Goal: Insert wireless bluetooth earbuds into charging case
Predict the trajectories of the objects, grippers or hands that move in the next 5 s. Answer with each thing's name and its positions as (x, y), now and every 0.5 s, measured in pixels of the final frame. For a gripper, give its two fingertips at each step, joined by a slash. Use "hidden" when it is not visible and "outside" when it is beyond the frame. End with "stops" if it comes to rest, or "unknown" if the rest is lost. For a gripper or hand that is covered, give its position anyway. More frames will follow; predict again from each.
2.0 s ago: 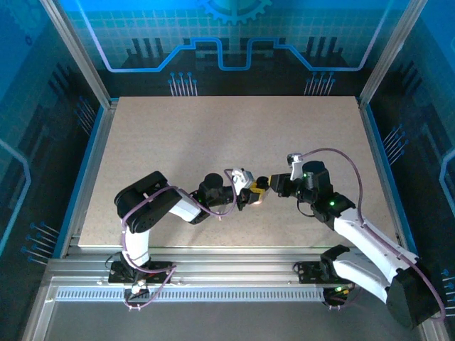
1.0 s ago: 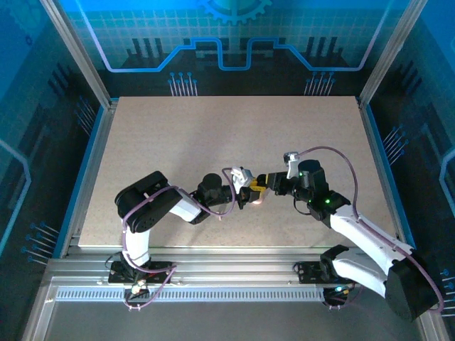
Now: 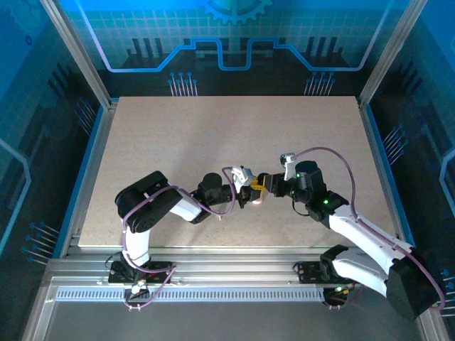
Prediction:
black earbud charging case: (263, 180) (263, 180) (261, 182) (261, 187) (260, 190) (260, 194) (260, 196) (260, 197) (260, 198) (261, 192) (262, 183)
robot's left gripper: (265, 182)/(266, 186) (265, 181)/(267, 185) (263, 183)/(265, 187) (261, 190)/(261, 194) (259, 195)/(260, 199) (260, 196)/(260, 201) (261, 197)/(261, 201) (261, 197)/(261, 201) (261, 197)/(261, 201) (261, 199)/(261, 203) (257, 190)/(259, 205)
robot's right gripper: (266, 176)/(271, 176) (265, 175)/(275, 174) (273, 173)/(288, 168) (269, 196)/(283, 180) (264, 205)/(275, 188) (262, 209)/(270, 192) (261, 207)/(267, 191) (264, 204)/(268, 190) (263, 203)/(267, 191) (264, 200)/(265, 195) (265, 195)/(266, 191)

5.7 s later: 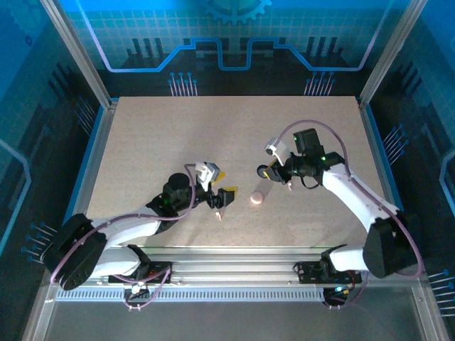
black earbud charging case: (263, 171) (272, 157) (278, 151) (283, 152) (286, 153) (286, 153) (286, 153) hidden hidden (286, 153) (286, 153)
robot's left gripper: (225, 173)/(237, 187) (208, 175)/(224, 187) (207, 179)/(223, 190) (210, 179)/(225, 189) (215, 176)/(229, 186) (216, 175)/(230, 184) (214, 174)/(229, 180) (212, 171)/(227, 177) (210, 176)/(226, 180) (202, 180)/(218, 181) (195, 184)/(211, 183)
robot's right gripper: (267, 170)/(269, 168) (274, 155)/(277, 154) (280, 150)/(283, 149) (286, 150)/(288, 150) (288, 151)/(292, 151) (290, 151)/(297, 152) (284, 149)/(293, 151) (266, 178)/(277, 177) (263, 198)/(275, 197) (262, 209)/(275, 208) (253, 196)/(268, 195)

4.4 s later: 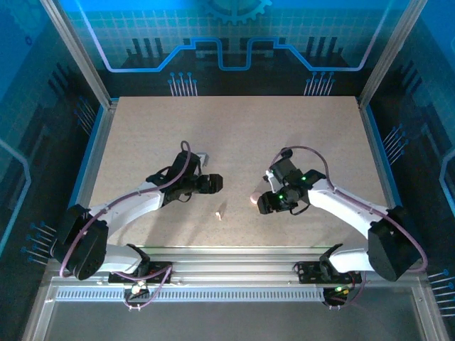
pink earbud charging case: (257, 198) (257, 198) (257, 198) (257, 197) (253, 193) (245, 185) (234, 185) (228, 187) (227, 188) stops
robot's left gripper: (204, 180)/(220, 182) (196, 183)/(213, 182) (195, 184)/(211, 184) (197, 185)/(213, 185) (204, 180)/(217, 180) (213, 176)/(223, 176) (218, 177)/(226, 179) (223, 183)/(230, 186) (228, 184)/(231, 185) (229, 181)/(231, 183) (228, 186)/(229, 190)
robot's right gripper: (262, 207)/(274, 206) (255, 197)/(270, 196) (249, 194)/(263, 192) (252, 198)/(264, 195) (253, 195)/(263, 192) (244, 187)/(251, 181) (232, 191)/(237, 182) (229, 189)/(234, 180) (228, 190)/(233, 179) (234, 186)/(244, 170) (243, 188)/(247, 176)

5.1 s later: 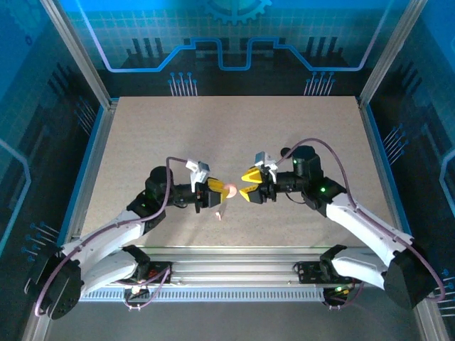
pink earbud charging case: (229, 190) (229, 191) (230, 192) (229, 194) (226, 196) (224, 197) (224, 194) (224, 188) (223, 186) stops
robot's left gripper: (227, 186)/(229, 191) (227, 189)/(228, 194) (227, 186)/(228, 194) (224, 192)/(227, 208) (224, 193)/(227, 209) (225, 195)/(227, 205) (225, 194)/(226, 199) (220, 184)/(222, 187) (226, 186)/(227, 189) (225, 185)/(226, 189) (222, 187)/(223, 190)
robot's right gripper: (241, 189)/(243, 178) (230, 191)/(229, 184) (230, 192)/(230, 188) (233, 190)/(233, 186) (228, 196)/(228, 193) (227, 197)/(226, 193) (226, 198)/(226, 188) (230, 185)/(233, 173) (225, 184)/(228, 173) (223, 183)/(225, 173) (226, 171)/(230, 162)

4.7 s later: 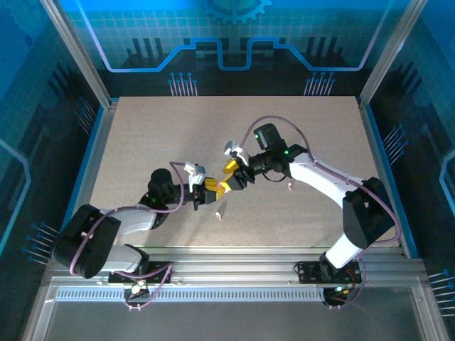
pink earbud charging case: (219, 186) (221, 186) (209, 182) (195, 178) (186, 174) (184, 170) (184, 170) (184, 170) (185, 169) stops
robot's left gripper: (223, 185)/(224, 189) (222, 187)/(223, 190) (211, 179)/(213, 182) (195, 180)/(198, 182) (185, 174)/(189, 175) (184, 171)/(188, 172) (185, 172)/(188, 173) (185, 172)/(189, 173) (185, 170)/(189, 171) stops
robot's right gripper: (223, 181)/(225, 172) (227, 169)/(232, 160) (237, 172)/(245, 167) (234, 186)/(244, 183) (221, 201)/(230, 199) (216, 210)/(224, 209) (217, 213)/(224, 212) (215, 215)/(221, 214) (216, 216)/(221, 215) (217, 215)/(221, 214) (219, 208)/(224, 207)

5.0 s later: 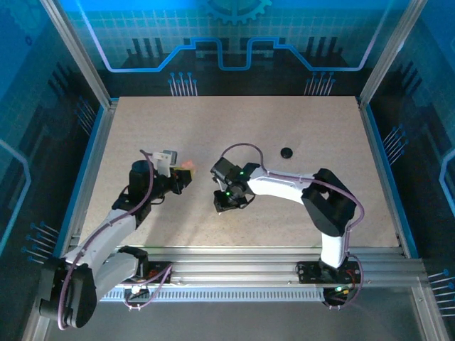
pink earbud charging case: (188, 168) (198, 172) (208, 175) (213, 178) (213, 179) (213, 180) (212, 180) (211, 180) (211, 181) (214, 185) (214, 185)
pink earbud: (220, 211) hidden (219, 181) (217, 179) (216, 178) (214, 178) (213, 179) (210, 180) (210, 181) (213, 184) (213, 185)
robot's left gripper: (188, 169)/(191, 170) (199, 173)/(202, 174) (209, 179)/(212, 181) (215, 180)/(217, 183) (215, 180)/(217, 183) (215, 181)/(217, 185) (214, 180)/(216, 184) (214, 181)/(216, 185) (214, 181)/(216, 186) (214, 186)/(215, 191) (214, 185)/(216, 190)
robot's right gripper: (219, 207)/(224, 207) (226, 191)/(231, 191) (225, 174)/(229, 173) (217, 171)/(221, 168) (217, 172)/(220, 168) (215, 175)/(217, 171) (214, 175)/(216, 171) (212, 177)/(215, 173) (211, 180)/(214, 172) (217, 171)/(222, 162) (220, 181)/(224, 176)

